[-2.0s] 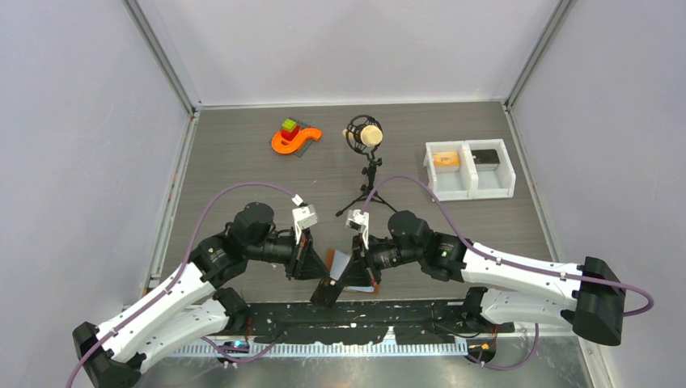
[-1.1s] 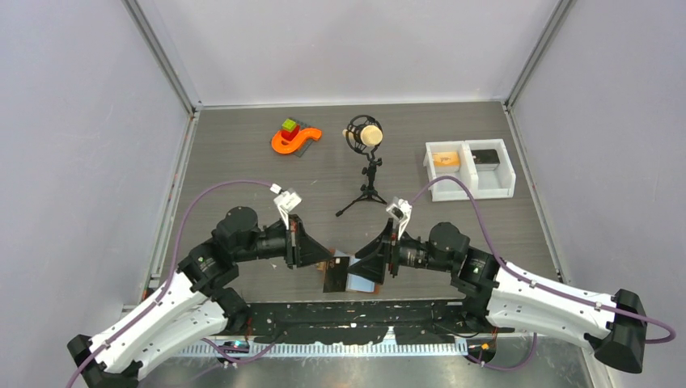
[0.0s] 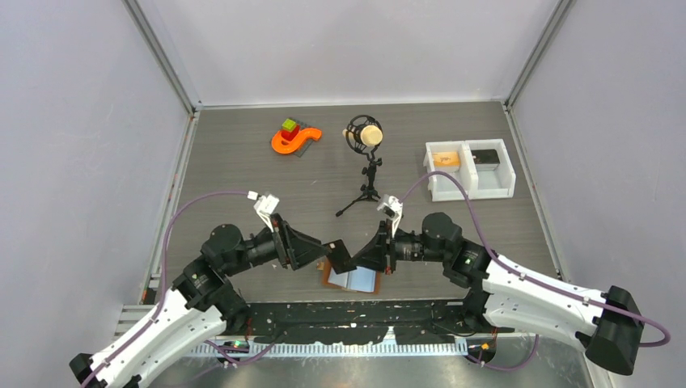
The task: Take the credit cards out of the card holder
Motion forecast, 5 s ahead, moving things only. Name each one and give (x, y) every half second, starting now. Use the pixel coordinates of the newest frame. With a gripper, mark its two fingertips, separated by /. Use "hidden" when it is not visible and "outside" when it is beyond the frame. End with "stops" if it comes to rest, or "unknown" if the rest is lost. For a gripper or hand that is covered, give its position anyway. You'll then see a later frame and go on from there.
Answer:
black credit card: (340, 256) (340, 268) (341, 272) (343, 253) (339, 235) (337, 229) (363, 202) (421, 174) (469, 161) (492, 148) (489, 149)
robot's left gripper: (322, 242)/(328, 248) (330, 260)/(336, 267) (335, 263)/(335, 263) (332, 241)/(332, 241) (325, 223)/(325, 223) (324, 221)/(324, 221) (307, 226)/(323, 225) (292, 229)/(317, 236) (286, 236)/(312, 248) (287, 240)/(313, 251) (291, 240)/(317, 250)
robot's right gripper: (350, 261)/(350, 261) (350, 283)/(350, 282) (346, 270)/(350, 258) (355, 248)/(363, 242) (356, 241)/(359, 239) (353, 237)/(353, 237) (370, 211)/(371, 211) (430, 189)/(430, 189) (478, 169)/(478, 169) (500, 152)/(500, 152) (498, 152)/(499, 152)

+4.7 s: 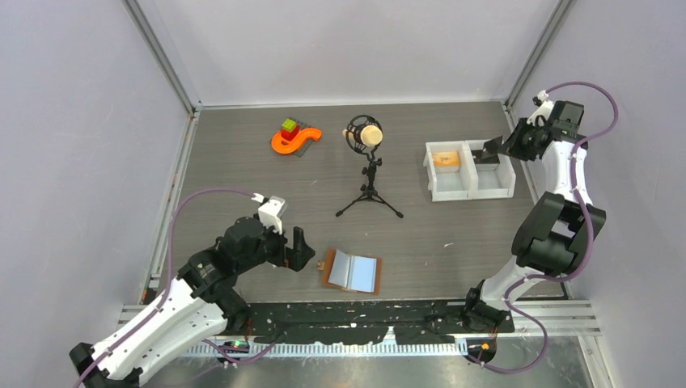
black credit card: (493, 147) (485, 151) (481, 152) stops
robot's right gripper: (500, 151)/(500, 151) (493, 154)/(494, 155) (490, 156)/(492, 156) (493, 152)/(496, 153) (489, 148)/(494, 150) (485, 147)/(492, 150) (483, 144)/(490, 147) (475, 147)/(481, 149) (477, 148)/(483, 150) (482, 143)/(489, 145) (478, 151)/(483, 152)

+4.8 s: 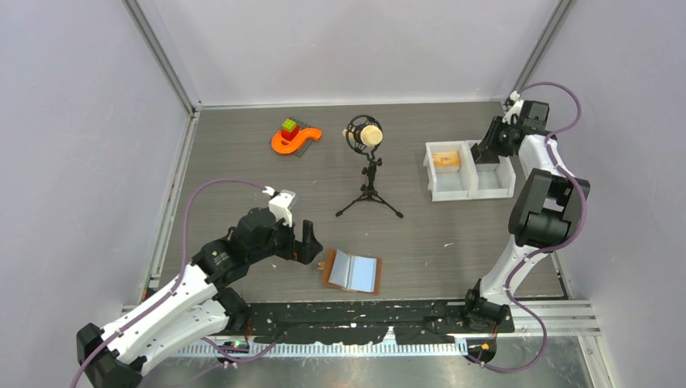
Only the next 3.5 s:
robot's left gripper: (295, 236)/(322, 246) (296, 237)/(322, 246) (296, 237)/(323, 247) (297, 239)/(324, 248) (297, 240)/(324, 249) (294, 237)/(321, 246) (285, 224)/(312, 235) (267, 221)/(295, 232)
robot's right gripper: (479, 148)/(486, 150) (481, 151)/(481, 151) (494, 146)/(494, 146) (499, 145)/(500, 146) (498, 147)/(503, 149) (488, 144)/(494, 146) (454, 137)/(467, 138) (430, 200)/(459, 198)

